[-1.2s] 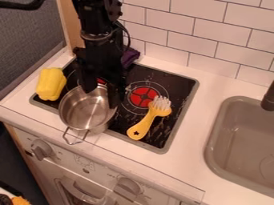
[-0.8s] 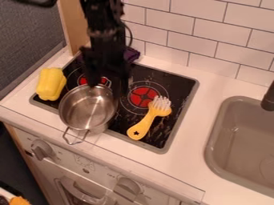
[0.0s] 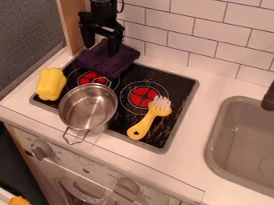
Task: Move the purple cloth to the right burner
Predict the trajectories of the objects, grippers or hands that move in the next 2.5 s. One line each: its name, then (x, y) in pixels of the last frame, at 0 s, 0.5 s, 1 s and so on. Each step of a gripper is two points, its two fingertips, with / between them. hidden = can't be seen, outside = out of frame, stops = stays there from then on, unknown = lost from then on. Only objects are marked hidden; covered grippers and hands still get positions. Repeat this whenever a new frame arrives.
purple cloth: (108, 58) (108, 59) (122, 65) (150, 78) stops
black robot gripper: (89, 47)/(112, 56) (90, 54)/(112, 63) (107, 64)/(130, 73) (147, 76)/(172, 85) (161, 71)/(187, 83) (151, 62)/(178, 75)

